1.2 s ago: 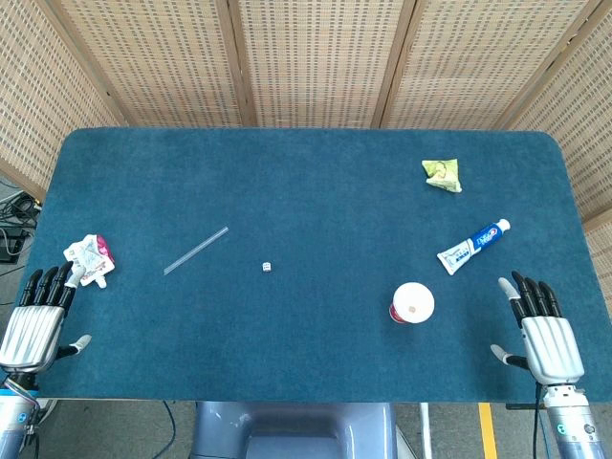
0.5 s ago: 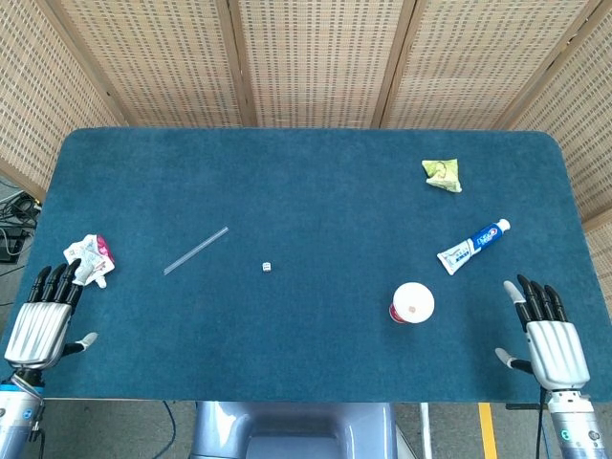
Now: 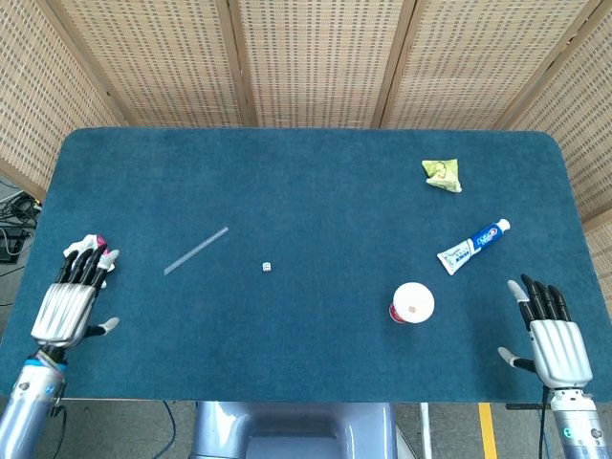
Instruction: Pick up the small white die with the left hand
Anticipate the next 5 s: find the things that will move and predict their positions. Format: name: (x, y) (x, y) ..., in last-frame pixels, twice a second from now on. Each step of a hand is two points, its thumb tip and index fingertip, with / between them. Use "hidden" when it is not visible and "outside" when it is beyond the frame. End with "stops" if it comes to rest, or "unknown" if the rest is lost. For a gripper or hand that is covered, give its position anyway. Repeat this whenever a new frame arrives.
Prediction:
small white die: (267, 267) (267, 267) (267, 267) (267, 267) (267, 267) (267, 267) (272, 260) (273, 226) (276, 242) (250, 287) (243, 296)
left robot hand: (119, 319)/(118, 251) (174, 284)/(180, 242) (234, 271)/(239, 249) (254, 273)/(259, 255) (265, 273)/(268, 260) (268, 271)/(270, 262) (273, 264)/(274, 255) (273, 231)/(275, 221) (275, 232)/(284, 197) (264, 235)/(275, 191) (200, 272)/(204, 217)
right robot hand: (499, 348)/(509, 281) (497, 345)/(508, 278) (501, 344)/(515, 277) (500, 343)/(514, 277) (501, 342)/(517, 276) (503, 340)/(521, 274) (505, 339)/(524, 272) (503, 339)/(522, 272) (504, 339)/(523, 273) (504, 339)/(523, 273) (501, 341)/(517, 274)

